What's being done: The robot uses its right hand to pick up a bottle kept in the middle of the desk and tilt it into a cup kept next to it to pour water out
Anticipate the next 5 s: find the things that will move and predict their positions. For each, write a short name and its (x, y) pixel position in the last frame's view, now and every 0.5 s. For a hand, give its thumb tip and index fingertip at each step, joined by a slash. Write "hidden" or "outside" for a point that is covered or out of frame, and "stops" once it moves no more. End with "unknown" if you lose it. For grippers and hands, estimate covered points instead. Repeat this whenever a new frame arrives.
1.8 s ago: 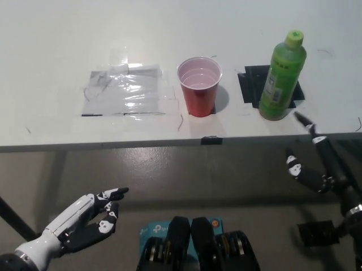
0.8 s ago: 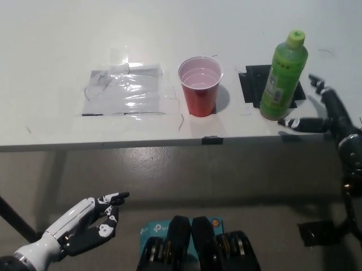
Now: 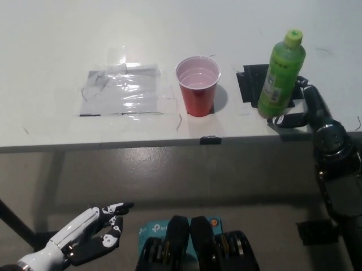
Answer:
green plastic bottle: (281, 77) (281, 77) (275, 78) (273, 76) (287, 71) (296, 59) (285, 53) (260, 64) (239, 48) (244, 37) (246, 34)
left robot hand: (120, 217)/(134, 204) (120, 218)/(134, 205) (120, 221)/(134, 209) (121, 228)/(135, 216) (123, 233)/(137, 221) (124, 234)/(139, 223) (125, 234)/(139, 223) (124, 233)/(139, 222) (124, 233)/(139, 222) (123, 231)/(138, 219) (123, 229)/(137, 217)
right robot hand: (267, 120)/(293, 76) (267, 111)/(298, 66) (258, 107)/(290, 61) (253, 96)/(281, 61) (271, 74)/(295, 60) (280, 62)/(300, 50) (273, 63)/(286, 39) (255, 81)/(257, 48) (246, 67)/(236, 34) (259, 47)/(244, 19) (264, 39)/(244, 14)

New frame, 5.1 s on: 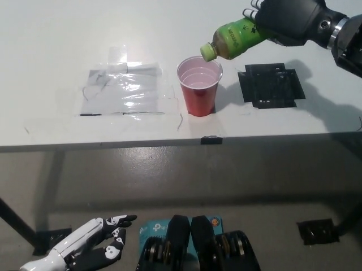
green plastic bottle: (246, 33) (242, 28) (239, 50) (244, 67) (270, 69) (276, 67) (266, 62) (272, 64) (270, 72) (274, 74) (274, 74)
left robot hand: (123, 229)/(137, 217) (123, 227)/(137, 215) (123, 229)/(137, 217) (123, 231)/(137, 219) (123, 235)/(137, 223) (122, 237)/(136, 225) (122, 236)/(135, 223) stops
right robot hand: (265, 37)/(243, 14) (261, 31)/(239, 7) (251, 64)/(242, 34) (235, 77)/(250, 53) (255, 71)/(275, 54) (261, 67)/(285, 53) (253, 73)/(275, 47) (258, 74)/(283, 48) (251, 91)/(285, 56) (254, 98)/(291, 58) (266, 135)/(299, 82)

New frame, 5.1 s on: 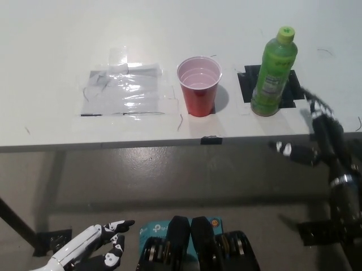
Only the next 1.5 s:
right robot hand: (269, 145)/(301, 88) (279, 194)/(300, 149) (279, 195)/(278, 162) (275, 199)/(271, 166)

